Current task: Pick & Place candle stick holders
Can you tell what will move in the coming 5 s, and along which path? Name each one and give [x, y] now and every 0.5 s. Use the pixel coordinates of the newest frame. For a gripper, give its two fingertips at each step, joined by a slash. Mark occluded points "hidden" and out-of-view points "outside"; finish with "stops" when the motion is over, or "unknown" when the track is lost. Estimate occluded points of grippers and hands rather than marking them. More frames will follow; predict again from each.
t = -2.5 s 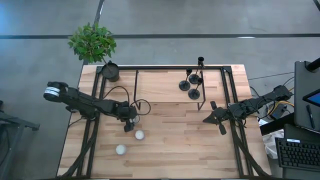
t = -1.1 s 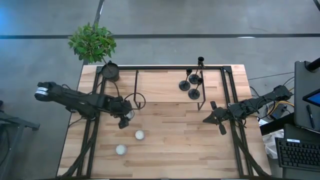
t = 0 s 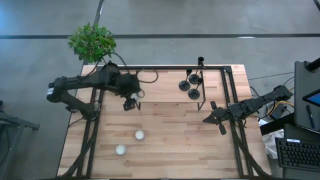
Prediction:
white tealight candle: [134, 96] [139, 87] [144, 78] [147, 75] [148, 76] stops
robot's left gripper: [134, 90]/[136, 100] [143, 78]/[144, 88] [146, 72]/[147, 81] [147, 70]/[149, 78] [150, 71]/[151, 78] [151, 72]/[152, 80] [151, 72]/[152, 80] [150, 71]/[152, 82] [148, 68]/[150, 79] [137, 71]/[139, 83] [130, 90]/[128, 104]

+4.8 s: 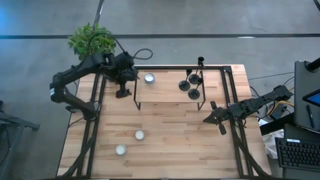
robot's left gripper: [131, 80]/[130, 94] [126, 102]/[125, 114] [128, 113]/[129, 123] [130, 119]/[130, 128] [130, 123]/[126, 134] [135, 121]/[132, 134] [141, 124]/[138, 137] [146, 127]/[145, 140] [143, 129]/[144, 142] stops

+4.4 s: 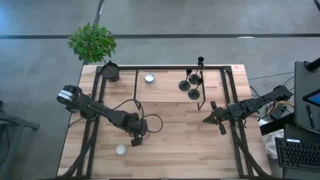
white tealight candle: hidden hidden hidden hidden hidden hidden hidden hidden [148, 97] [145, 88] [143, 85]
robot's left gripper: [143, 129]/[144, 142] [144, 130]/[145, 143] [145, 130]/[146, 142] [144, 129]/[146, 141] [144, 130]/[145, 140] [144, 130]/[145, 140] [145, 126]/[146, 136] [150, 109]/[152, 119] [150, 93]/[152, 103] [147, 83]/[148, 93] [146, 80]/[147, 89]

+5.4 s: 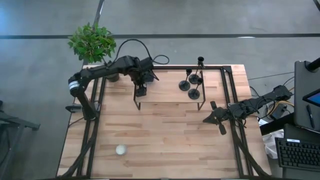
robot's left gripper: [145, 82]/[146, 91] [146, 82]/[146, 91] [145, 82]/[146, 91] [145, 82]/[146, 92] [145, 82]/[146, 93] [144, 80]/[145, 92] [144, 79]/[145, 90] [143, 77]/[144, 89] [136, 82]/[138, 95] [128, 97]/[133, 108] [120, 107]/[127, 117]

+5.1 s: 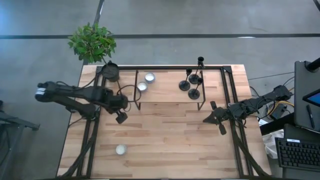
robot's left gripper: [119, 109]/[126, 118] [118, 116]/[126, 124] [126, 125]/[131, 137] [125, 138]/[127, 152] [124, 144]/[124, 159] [123, 146]/[123, 161] [122, 150]/[122, 165] [123, 147]/[124, 162] [122, 145]/[124, 159] stops

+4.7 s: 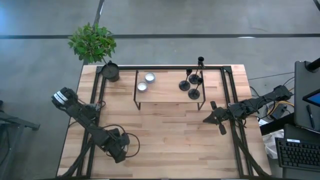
white tealight candle: [121, 150] [121, 149] [121, 149] hidden hidden [139, 109] [146, 100] [150, 94] stops
robot's left gripper: [122, 146]/[125, 159] [123, 146]/[125, 158] [123, 147]/[125, 156] [126, 145]/[128, 155] [134, 131]/[136, 141] [143, 106]/[144, 116] [148, 97]/[148, 107] [153, 92]/[152, 101] [154, 89]/[153, 99] stops

